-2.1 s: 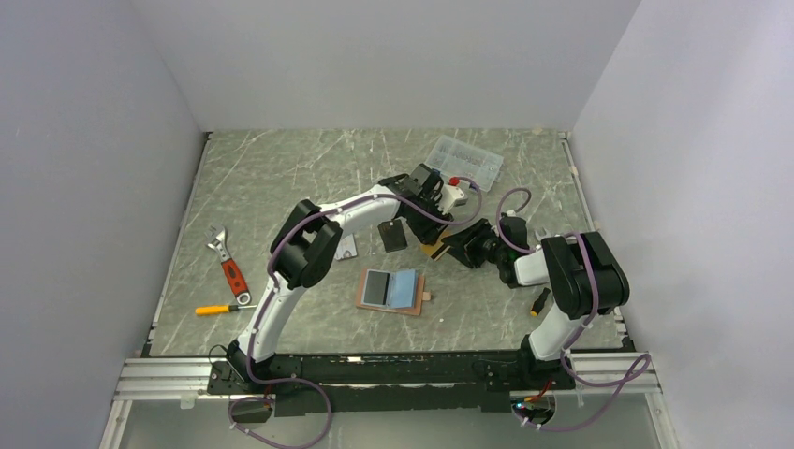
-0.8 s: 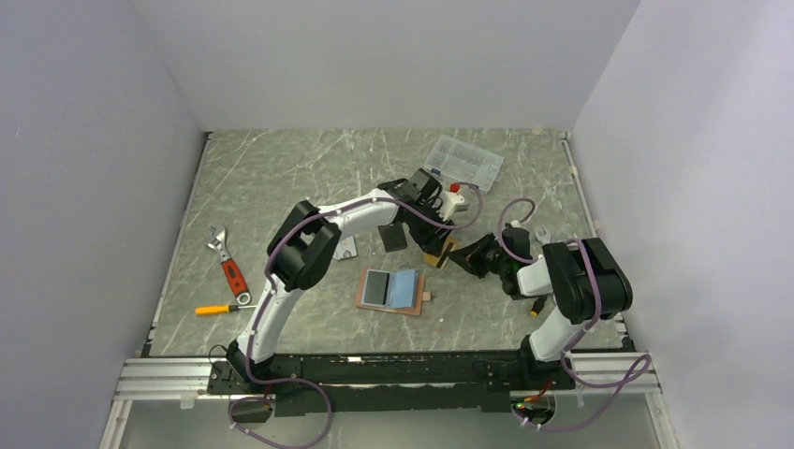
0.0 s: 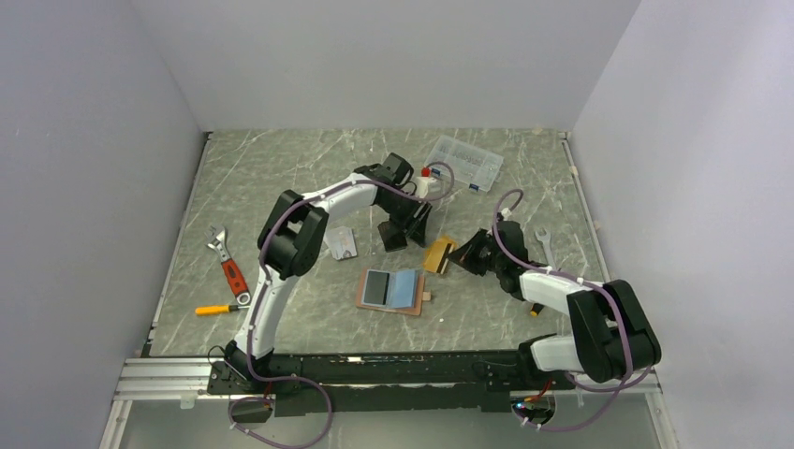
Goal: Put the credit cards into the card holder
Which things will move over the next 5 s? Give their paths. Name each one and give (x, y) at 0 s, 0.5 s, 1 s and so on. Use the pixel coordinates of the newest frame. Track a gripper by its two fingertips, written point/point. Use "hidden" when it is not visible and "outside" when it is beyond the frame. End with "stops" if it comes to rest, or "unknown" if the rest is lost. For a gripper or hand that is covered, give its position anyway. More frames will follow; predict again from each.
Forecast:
gold credit card: (438, 256) (437, 247) (436, 238) (435, 237) (435, 234) (437, 232) (439, 232) (442, 227) (444, 227) (443, 230) (445, 239)
gold card with black stripe: (438, 256) (437, 247) (436, 238) (435, 237) (435, 234) (437, 232) (439, 232) (442, 227) (444, 227) (443, 230) (445, 239)
robot's left gripper: (416, 239)/(425, 246) (417, 241)/(424, 245) (416, 237)/(422, 237) (424, 238)/(426, 237) (427, 231)/(427, 231) (430, 227)/(430, 227) (431, 229)/(431, 229) (434, 222)/(434, 222) (434, 221)/(434, 221) (433, 225)/(433, 225) (437, 232)/(437, 232)
robot's right gripper: (449, 255)/(450, 256) (446, 243)/(447, 243) (447, 236)/(447, 236) (445, 236)/(445, 236) (444, 237)/(444, 238) (445, 237)/(447, 239) (446, 235)/(448, 239) (454, 233)/(457, 237) (457, 224)/(460, 227) (465, 212)/(468, 216) (451, 212)/(452, 215)

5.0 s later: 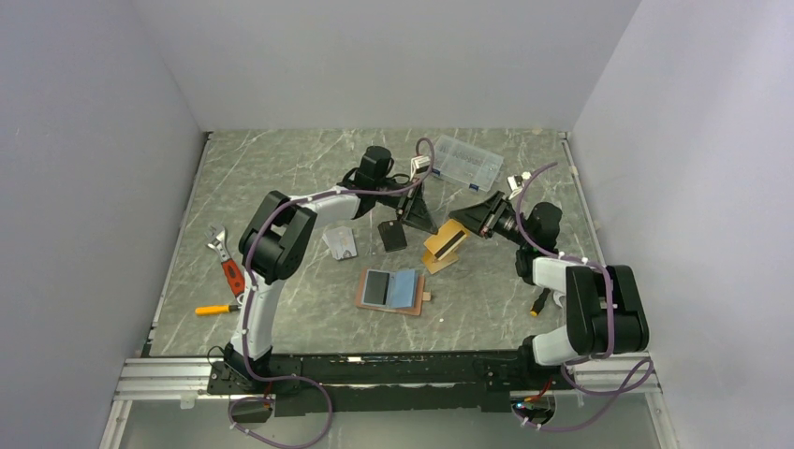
gold credit card: (445, 239) (445, 241) (445, 240) (445, 239) (448, 236) (452, 231) (463, 238) (477, 231) (474, 228) (451, 229) (422, 231)
gold card with black stripe: (445, 239) (445, 241) (445, 240) (445, 239) (447, 237) (450, 232) (443, 239) (441, 247) (440, 256) stops
robot's left gripper: (437, 232)/(437, 232) (436, 233)/(436, 233) (436, 233)/(436, 233) (436, 233)/(436, 233) (436, 232)/(436, 232) (438, 226)/(438, 226) (438, 231)/(438, 231) (435, 236)/(435, 236) (431, 244)/(436, 244) (418, 219)/(426, 221) (413, 219)/(413, 223)
robot's right gripper: (451, 213)/(452, 215) (451, 217)/(451, 219) (459, 218)/(459, 220) (459, 220)/(460, 222) (459, 221)/(459, 222) (463, 219)/(463, 220) (476, 224)/(476, 224) (497, 217)/(497, 217) (490, 215)/(490, 215) (455, 223)/(455, 223) (424, 213)/(424, 213)

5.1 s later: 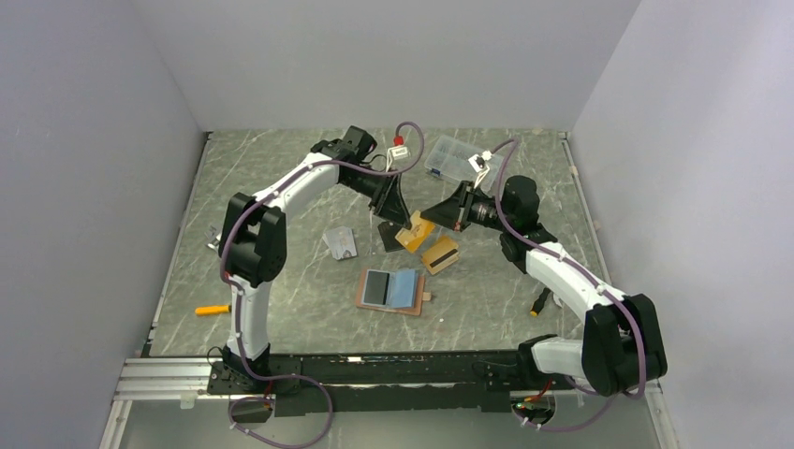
gold credit card: (416, 232) (416, 231) (411, 226) (410, 217) (414, 230) (420, 253) (424, 277) (427, 291) stops
robot's left gripper: (412, 223)/(411, 226) (409, 232)/(409, 232) (405, 230)/(405, 230) (401, 222)/(401, 222) (404, 215)/(404, 215) (378, 250)/(381, 249) (370, 267)/(374, 267) stops
robot's right gripper: (422, 213)/(422, 213) (417, 211)/(417, 211) (421, 208)/(424, 208) (420, 214)/(422, 215) (415, 217)/(415, 217) (425, 248)/(425, 248) (428, 284)/(428, 284) (431, 295)/(432, 296) (431, 299)/(431, 299) stops

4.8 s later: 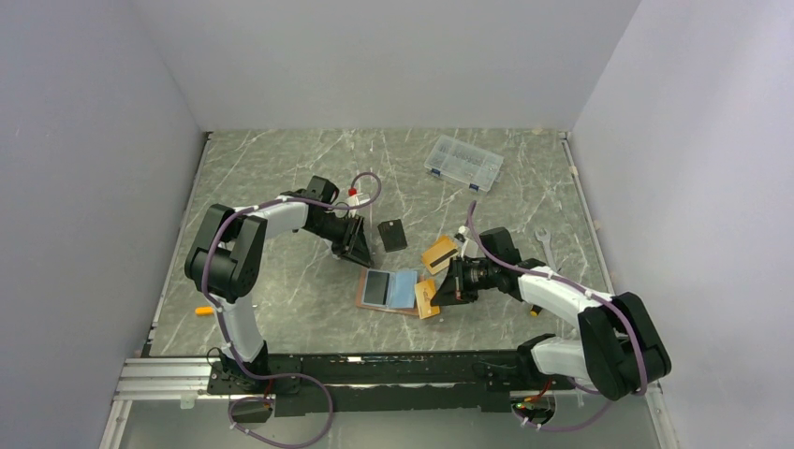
gold credit card: (427, 298) (419, 294) (413, 293) (408, 293) (406, 291) (407, 291) (405, 291) (400, 293) (396, 296) (399, 299) (401, 301)
robot's left gripper: (371, 265)/(374, 265) (369, 265)/(371, 265) (367, 265)/(370, 265) (365, 265)/(368, 264) (367, 273)/(371, 272) (366, 279)/(371, 278) (363, 284)/(369, 284) (357, 282)/(363, 282) (360, 287)/(369, 285) (353, 285)/(362, 286) (357, 290)/(367, 289)
robot's right gripper: (431, 302)/(432, 302) (423, 298)/(424, 298) (420, 293)/(420, 293) (412, 296)/(412, 296) (410, 294)/(410, 294) (409, 296)/(409, 296) (408, 289)/(408, 289) (399, 291)/(399, 291) (403, 300)/(403, 301) stops

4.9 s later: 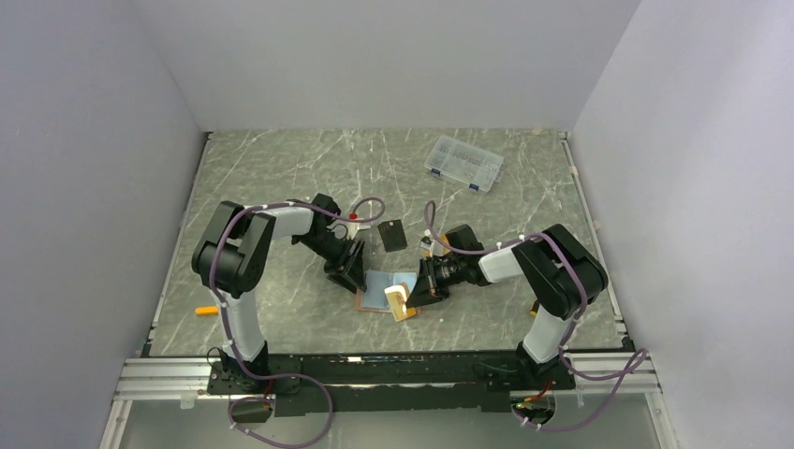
gold credit card: (401, 301) (402, 301) (403, 301) (403, 300) (404, 297) (409, 283) (407, 287) (405, 290) (403, 291) (401, 286) (400, 279)
robot's left gripper: (357, 291)/(366, 290) (364, 284)/(370, 283) (374, 280)/(378, 279) (376, 283)/(379, 283) (381, 283)/(381, 283) (375, 284)/(375, 284) (374, 283)/(374, 282) stops
robot's right gripper: (407, 304)/(407, 305) (407, 304)/(408, 304) (409, 304)/(409, 304) (409, 304)/(410, 304) (409, 301)/(409, 301) (415, 285)/(415, 285) (412, 289)/(412, 289) (411, 299)/(411, 299) (409, 294)/(409, 294) (407, 289)/(407, 290) (405, 283)/(405, 284)

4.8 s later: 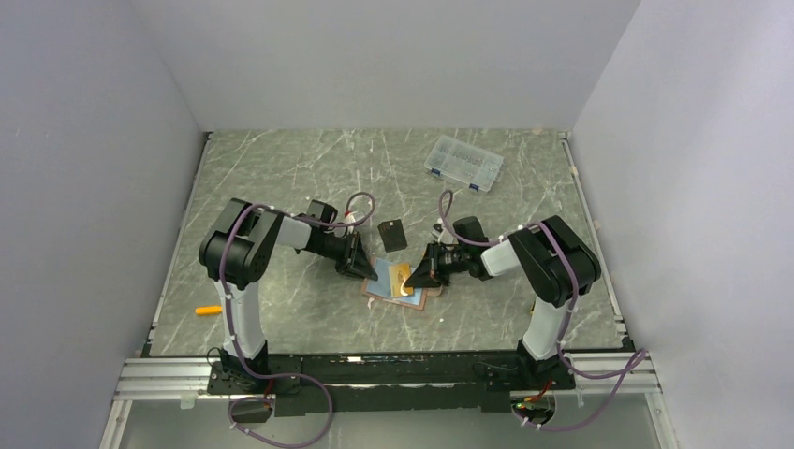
brown card holder with blue sleeves: (396, 284) (398, 281) (398, 278) (398, 278) (396, 279) (394, 281) (390, 282) (385, 279) (380, 275) (383, 273) (386, 274)
robot's left gripper: (377, 278)/(377, 278) (378, 275)/(379, 275) (379, 275)/(380, 274) (379, 274)/(380, 273) (379, 274)/(380, 272) (379, 272)/(381, 270) (379, 273)/(382, 271) (373, 263)/(375, 262) (367, 261)/(368, 262) (372, 260)/(374, 261) (379, 257)/(381, 258)
robot's right gripper: (405, 284)/(406, 285) (403, 281)/(404, 281) (399, 281)/(400, 281) (394, 281)/(399, 282) (388, 282)/(398, 283) (380, 286)/(395, 284) (372, 290)/(386, 287) (388, 271)/(402, 270) (405, 284)/(419, 284) (416, 294)/(419, 294) (419, 300)/(421, 300)

